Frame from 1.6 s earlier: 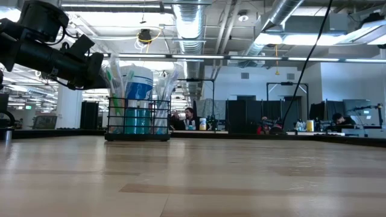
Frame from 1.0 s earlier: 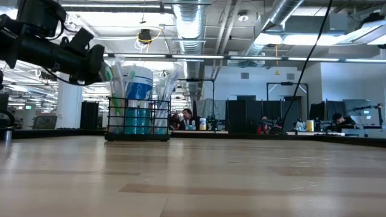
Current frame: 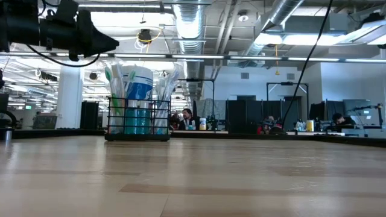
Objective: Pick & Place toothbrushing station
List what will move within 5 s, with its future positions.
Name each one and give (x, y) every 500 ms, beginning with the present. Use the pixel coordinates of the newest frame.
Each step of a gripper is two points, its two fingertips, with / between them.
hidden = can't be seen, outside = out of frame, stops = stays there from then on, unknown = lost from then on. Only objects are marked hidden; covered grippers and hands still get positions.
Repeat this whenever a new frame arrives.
pink toothbrush in clear wrapper: hidden hidden hidden hidden hidden hidden hidden hidden (344, 202) (308, 158) (248, 90)
robot's left gripper: (116, 46)/(119, 44) (126, 39)/(128, 36) (136, 34)/(138, 31) (138, 28)/(139, 23) (138, 28)/(139, 24) (138, 30)/(139, 25) (138, 31)/(138, 27) stops
robot's right gripper: outside (207, 23)/(207, 28) (268, 39)/(262, 46) (378, 4)/(350, 25) outside outside outside outside outside (276, 141)/(276, 141) (216, 74)/(216, 74)

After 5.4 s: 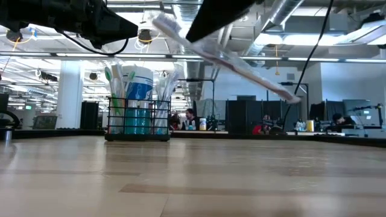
pink toothbrush in clear wrapper: (223, 58) (212, 26) (194, 26) (183, 27) (180, 30) (177, 39) (174, 47) (171, 55) (168, 63) (164, 69) (161, 75)
robot's right gripper: (191, 40)/(191, 40) outside outside outside (178, 0)/(178, 0) (174, 18)/(174, 18) (176, 26)/(176, 26) (170, 38)/(170, 38) (169, 42)/(169, 42) (169, 42)/(169, 42) (164, 49)/(164, 49)

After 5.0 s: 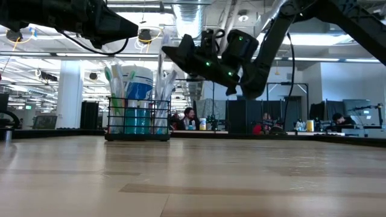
pink toothbrush in clear wrapper: (161, 75) (162, 75) (162, 76) (160, 80) (158, 86) (158, 86) (161, 82) (164, 82) (166, 83) (166, 85) (166, 87)
robot's right gripper: (164, 49)/(164, 49) (165, 49)/(165, 49) (166, 47)/(166, 47) (162, 53)/(162, 53) (158, 60)/(158, 60) (157, 56)/(157, 56) (161, 56)/(161, 56) (168, 56)/(168, 56) (169, 58)/(169, 58) (172, 60)/(172, 60) (172, 65)/(172, 65)

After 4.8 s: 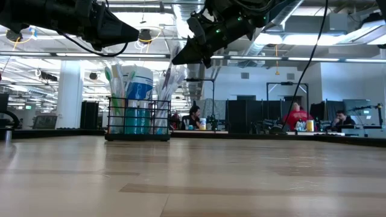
pink toothbrush in clear wrapper: (166, 86) (166, 89) (159, 96) (158, 94) (158, 95) (160, 95) stops
robot's left gripper: (138, 37)/(139, 34) (138, 37)/(139, 34) (138, 37)/(139, 33) (138, 37)/(139, 33) (138, 37)/(139, 33) (138, 37)/(139, 33) (135, 26)/(136, 22) (122, 28)/(121, 23) (113, 39)/(107, 33) (112, 36)/(106, 29) (100, 25)/(91, 17)
robot's right gripper: (172, 61)/(172, 61) (172, 65)/(172, 65) (161, 78)/(161, 78) (158, 75)/(158, 75) (158, 74)/(160, 77) (158, 63)/(162, 68) (165, 45)/(168, 50) (185, 12)/(186, 18) outside outside outside

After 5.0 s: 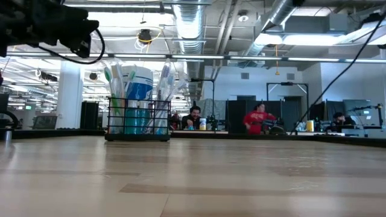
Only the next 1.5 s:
robot's left gripper: (100, 25)/(91, 17) (105, 26)/(97, 18) (106, 36)/(99, 29) (96, 38)/(89, 31)
robot's right gripper: outside outside (294, 37)/(294, 37) (311, 42)/(311, 42)

